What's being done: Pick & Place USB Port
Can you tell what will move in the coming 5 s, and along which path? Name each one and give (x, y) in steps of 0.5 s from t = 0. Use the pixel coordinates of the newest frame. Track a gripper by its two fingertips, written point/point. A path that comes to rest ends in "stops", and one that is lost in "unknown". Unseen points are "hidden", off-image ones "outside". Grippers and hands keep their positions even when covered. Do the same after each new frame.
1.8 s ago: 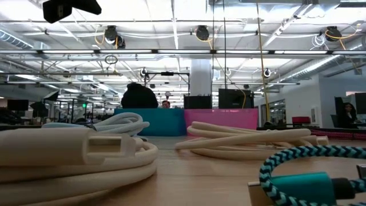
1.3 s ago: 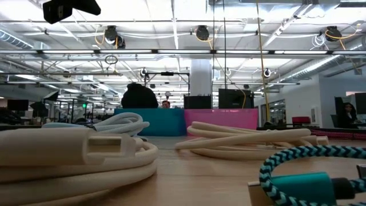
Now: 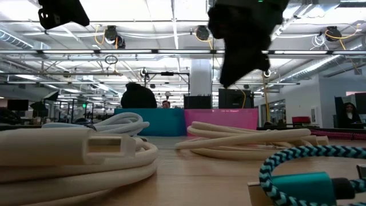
beige coiled cable: (252, 141) (252, 141) (252, 141) (254, 141) (241, 108) (213, 47) (202, 20) (192, 6) (187, 8) (185, 10) (180, 15)
robot's left gripper: (88, 26)/(88, 24) (84, 22)/(84, 21) (84, 22)/(84, 20) (85, 22)/(85, 20) (87, 22)/(87, 21) (106, 7)/(106, 6) outside (154, 19)/outside (161, 15)/outside (151, 4)/outside (152, 8)/outside
robot's right gripper: (221, 83)/(225, 87) (243, 96)/(251, 105) (261, 102)/(272, 111) (268, 145)/(278, 145) (266, 146)/(268, 146) (205, 22)/(208, 26) outside (192, 14)/(195, 18) (191, 16)/(194, 19) (189, 14)/(192, 17) (193, 28)/(195, 31)

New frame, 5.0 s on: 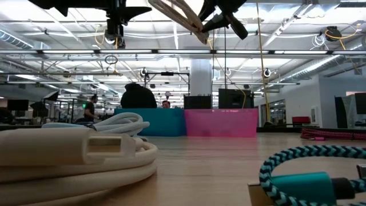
beige coiled cable: (180, 15) (176, 22) (172, 29) (168, 35) (165, 42) (162, 49) (164, 87) (156, 96) (154, 100) (155, 105) (156, 109)
robot's left gripper: (152, 8)/outside (151, 15)/outside (151, 15)/outside (165, 19)/outside (147, 17)/(147, 16) (154, 47)/(154, 47) (157, 83)/(158, 82) (150, 91)/(150, 90) (148, 93)/(149, 92) (154, 103)/(154, 102) (149, 109)/(156, 103)
robot's right gripper: (193, 28)/(195, 31) (186, 31)/(188, 34) (185, 42)/(188, 45) (182, 53)/(185, 56) (172, 23)/(176, 29) outside outside outside stops

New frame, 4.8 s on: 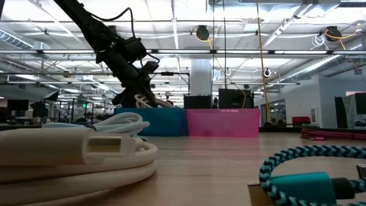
small dark cable bundle: (93, 128) (93, 128) (93, 128) (93, 128) (93, 128) (93, 128) (93, 128) (93, 128) (94, 128) (101, 122) (136, 92)
robot's left gripper: (152, 106)/(156, 103) (140, 110)/(150, 104) (141, 85)/(149, 85) (137, 41)/(144, 31) outside outside (60, 60)/(76, 62) (89, 101)/(105, 108) (98, 116)/(111, 120) (94, 134)/(102, 136) (112, 108)/(113, 108)

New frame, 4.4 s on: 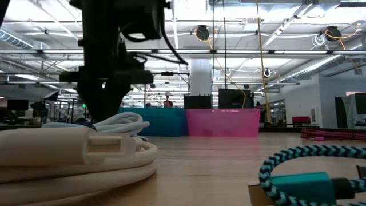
small dark cable bundle: (94, 128) (129, 98) (164, 69) (191, 59) (201, 74) hidden hidden hidden hidden hidden hidden
robot's left gripper: (98, 126)/(106, 128) (103, 123)/(104, 123) (177, 41)/(178, 40) (201, 70)/(201, 69) (204, 85)/(205, 84) (210, 92)/(211, 91) (209, 95)/(213, 92) (203, 90)/(208, 86) (169, 46)/(172, 42) (151, 18)/(153, 14) (138, 16)/(141, 12)
robot's right gripper: outside outside outside outside outside outside outside outside (299, 16)/(304, 31) outside outside

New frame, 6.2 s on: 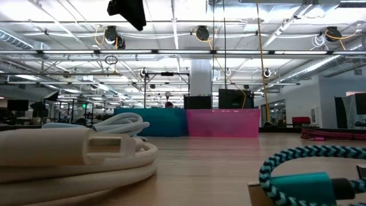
light blue coiled cable: hidden hidden hidden (270, 129) (256, 117) (245, 107) (244, 107) (241, 105) (243, 100) (248, 94) (244, 90)
white bundled USB cable: hidden hidden hidden (289, 127) (270, 128) (255, 128) (253, 128) (249, 128) (246, 130) (243, 133) (241, 136)
robot's left gripper: (142, 32)/(145, 28) (141, 16)/(145, 11) (140, 16)/(143, 11) (139, 16)/(142, 12) (140, 17)/(143, 13) (141, 19)/(144, 13) (176, 30)/(175, 26) (204, 57)/(209, 34) (211, 99)/(220, 82) (216, 92)/(218, 90) (228, 76)/(230, 73)
robot's right gripper: outside outside (306, 135)/(307, 135) (254, 94)/(254, 94) (241, 73)/(241, 73) (239, 72)/(239, 72) (237, 68)/(237, 68) (235, 65)/(235, 65) (235, 65)/(235, 65) (230, 60)/(230, 60) (206, 6)/(207, 6)

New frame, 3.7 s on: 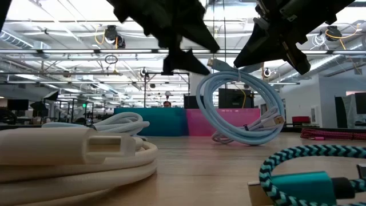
light blue coiled cable: (240, 104) (245, 98) (250, 91) (228, 92) (190, 97) (164, 102) (158, 107) (152, 112) (151, 108) (157, 109) (157, 110)
white bundled USB cable: (248, 128) (245, 131) (242, 135) stops
robot's left gripper: (208, 73)/(216, 51) (216, 97)/(224, 82) (224, 82)/(226, 79) (234, 50)/(235, 46) (182, 63)/(183, 62) (153, 108)/(154, 106) (151, 112)/(154, 110) (136, 114)/(145, 110) (137, 104)/(146, 102) (146, 110)/(147, 110) (147, 110)/(151, 109)
robot's right gripper: (235, 65)/(235, 65) (233, 63)/(233, 63) (223, 48)/(223, 48) outside outside outside outside outside outside outside outside

